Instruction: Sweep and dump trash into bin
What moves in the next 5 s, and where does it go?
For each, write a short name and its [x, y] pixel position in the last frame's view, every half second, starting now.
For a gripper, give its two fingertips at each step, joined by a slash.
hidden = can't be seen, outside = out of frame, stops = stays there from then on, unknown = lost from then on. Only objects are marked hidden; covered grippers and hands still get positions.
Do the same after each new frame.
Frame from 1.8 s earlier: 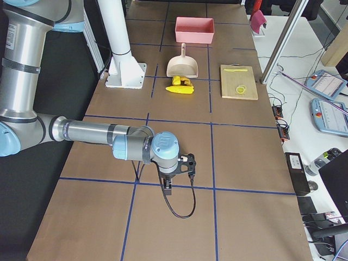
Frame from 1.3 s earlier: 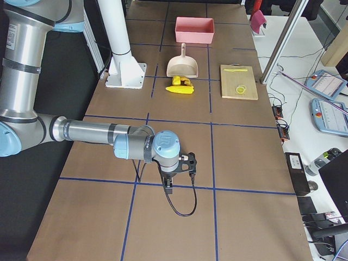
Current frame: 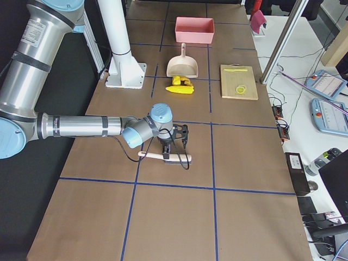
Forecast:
robot's left gripper: outside outside outside outside outside outside outside outside/[204, 2] [214, 13]/[206, 17] [208, 31]/[198, 32] [200, 41]/[189, 41]
robot's right gripper: [169, 142]/[168, 158] [164, 147]/[164, 162] [161, 151]/[160, 165] [160, 156]/[159, 162] [159, 156]/[159, 160] stops

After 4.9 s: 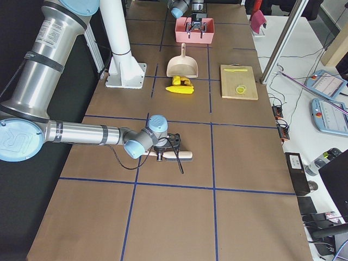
robot's left gripper: [201, 40]/[190, 40] [195, 46]/[184, 45] [190, 52]/[179, 51] [189, 54]/[178, 54] [187, 56]/[176, 55] [185, 58]/[175, 57] [184, 59]/[175, 58] [184, 59]/[175, 58] [182, 59]/[177, 58] [185, 56]/[181, 56] [188, 51]/[184, 51]

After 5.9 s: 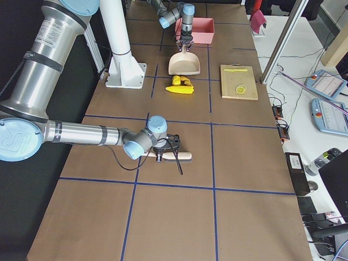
cream hand brush with dark bristles: [169, 156] [169, 156] [170, 144] [171, 131] [172, 109] [171, 100] [170, 96] [169, 91] [169, 89] [171, 88] [171, 85]
robot's right gripper: [160, 156]/[160, 160] [160, 156]/[160, 160] [162, 151]/[161, 155] [162, 131]/[161, 134] [164, 107]/[163, 110] [164, 95]/[163, 98] [163, 91]/[162, 94] [161, 89]/[161, 92] [161, 90]/[161, 92] [164, 88]/[163, 90] [164, 85]/[164, 87]

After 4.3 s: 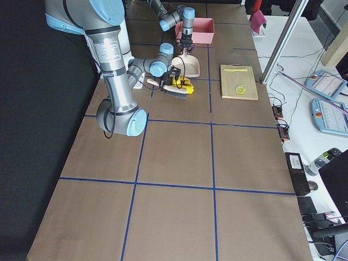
cream hand brush with dark bristles: [170, 89] [171, 86] [172, 84] [172, 83] [171, 83] [172, 82] [173, 79] [174, 77] [175, 74] [176, 71] [177, 69]
yellow toy corn cob: [181, 89] [181, 87] [182, 85] [182, 84] [182, 84] [182, 82] [183, 80] [184, 78] [185, 76] [185, 73] [185, 70]
small yellow toy food piece: [176, 81] [176, 79] [176, 77] [176, 77] [176, 76] [176, 75] [176, 73] [176, 71] [176, 69] [177, 66] [178, 63]
tan toy ginger root: [186, 82] [189, 82] [190, 81] [191, 81] [191, 80] [192, 79] [192, 78] [193, 77] [192, 74] [191, 70] [190, 65]
robot's right gripper: [163, 89]/[162, 91] [164, 86]/[164, 88] [164, 83]/[163, 86] [164, 83]/[163, 85] [164, 82]/[163, 85] [165, 81]/[164, 83] [165, 79]/[165, 82] [167, 77]/[167, 79] [168, 74]/[167, 76] [169, 71]/[168, 74] [170, 68]/[169, 71]

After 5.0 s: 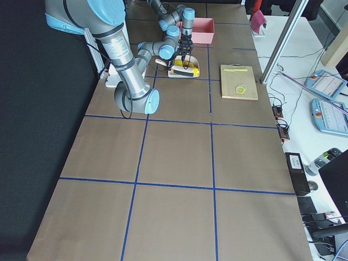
cream hand brush with dark bristles: [177, 69] [177, 68] [178, 67] [178, 67] [176, 69] [176, 70] [175, 72] [175, 74] [175, 78] [176, 84] [177, 88]
beige dustpan: [184, 65] [184, 65] [184, 65] [184, 65] [184, 65] [184, 65] [184, 65] [185, 65] [185, 64] [185, 61] [187, 55]
yellow toy corn cob: [185, 70] [186, 69] [186, 67] [186, 65] [186, 68] [185, 69] [185, 70] [185, 70] [186, 69] [186, 66] [188, 60]
small yellow toy food piece: [178, 63] [178, 62] [179, 61] [179, 60] [178, 63] [177, 63] [177, 64] [176, 64] [177, 63] [178, 60] [180, 54]
tan toy ginger root: [190, 65] [189, 63] [189, 62] [189, 61] [189, 63] [189, 64] [189, 64] [188, 64] [188, 63] [187, 60] [189, 54]
robot's right gripper: [170, 68]/[169, 71] [171, 67]/[170, 70] [171, 66]/[170, 68] [171, 67]/[170, 69] [169, 69]/[169, 72] [169, 70]/[168, 73] [169, 71]/[168, 73] [167, 72]/[167, 74] [166, 79]/[166, 81] [167, 85]/[167, 88] [169, 91]/[169, 93]

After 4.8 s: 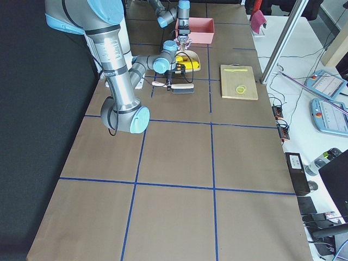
beige dustpan: [185, 60] [189, 49] [194, 38] [199, 26] [204, 14] [206, 12] stops
yellow toy corn cob: [186, 65] [191, 54] [195, 42] [200, 30] [205, 17] [204, 15] [202, 15] [200, 15] stops
small yellow toy food piece: [179, 59] [181, 48] [185, 38] [190, 27] [196, 15] [197, 13] [197, 13] [197, 13] hidden hidden hidden
tan toy ginger root: [187, 59] [191, 48] [195, 36] [200, 24] [205, 12] [206, 11] [206, 12] [206, 14] hidden hidden hidden
robot's left gripper: [184, 54]/[180, 54] [186, 46]/[182, 47] [191, 33]/[187, 33] [196, 19]/[192, 20] [201, 9]/[197, 10] [202, 4]/[199, 5] [204, 4]/[201, 5] [207, 4]/[203, 4] [209, 3]/[206, 4] [211, 3]/[207, 3] [208, 1]/[204, 1]
robot's right gripper: [168, 88]/[168, 91] [170, 92]/[170, 94] [170, 93]/[170, 95] stops

